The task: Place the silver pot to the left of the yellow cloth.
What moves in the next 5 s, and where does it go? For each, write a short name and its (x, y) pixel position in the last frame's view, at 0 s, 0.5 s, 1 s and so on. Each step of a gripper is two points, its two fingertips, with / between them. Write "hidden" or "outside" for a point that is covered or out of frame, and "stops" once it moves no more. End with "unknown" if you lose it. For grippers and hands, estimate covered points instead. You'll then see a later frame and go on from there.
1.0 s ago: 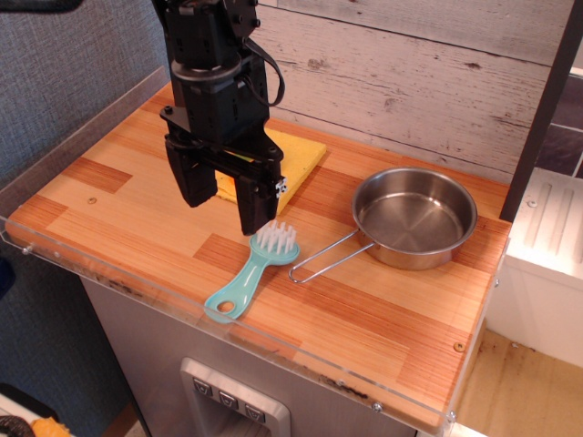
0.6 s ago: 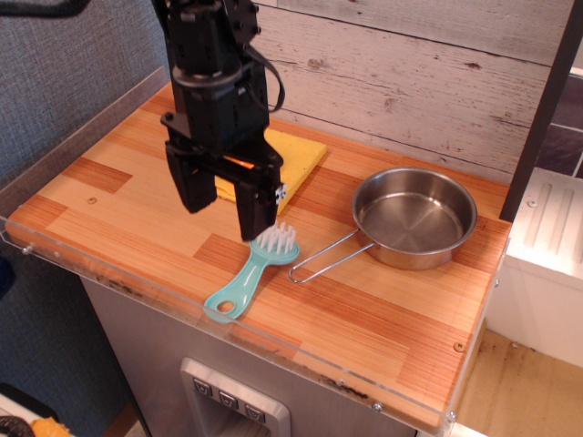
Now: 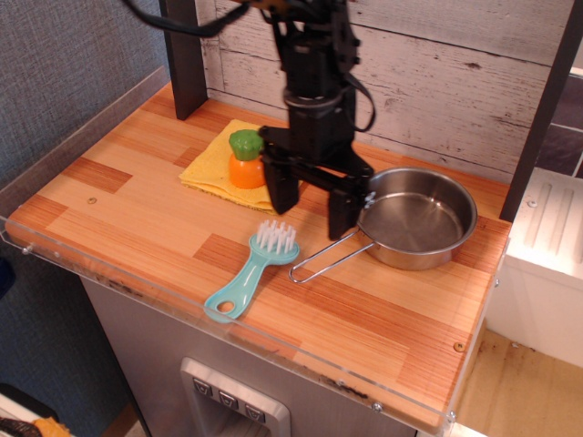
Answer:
silver pot: (412, 219) (412, 219) (412, 219) (410, 219) (417, 231) (382, 186) (236, 150) (143, 139) (124, 139) (127, 155) (127, 156)
black robot gripper: (285, 211)/(341, 237) (304, 211)/(357, 234) (323, 210)/(373, 230) (343, 211)/(362, 221) (355, 225)/(368, 231) (322, 194)/(334, 199) (183, 162)/(194, 166) (92, 150)/(103, 153) (76, 147)/(87, 149) (79, 163)/(90, 165) (79, 162)/(91, 166)

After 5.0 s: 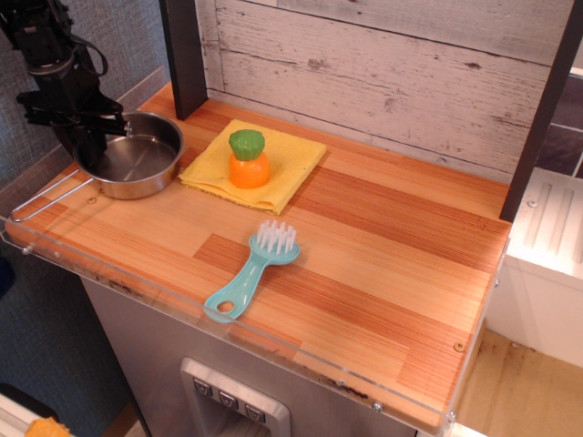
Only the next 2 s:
black robot gripper: (79, 162)/(91, 166) (69, 156)/(105, 163) (51, 133)/(106, 146) (154, 140)/(208, 154) (208, 161)/(261, 184)

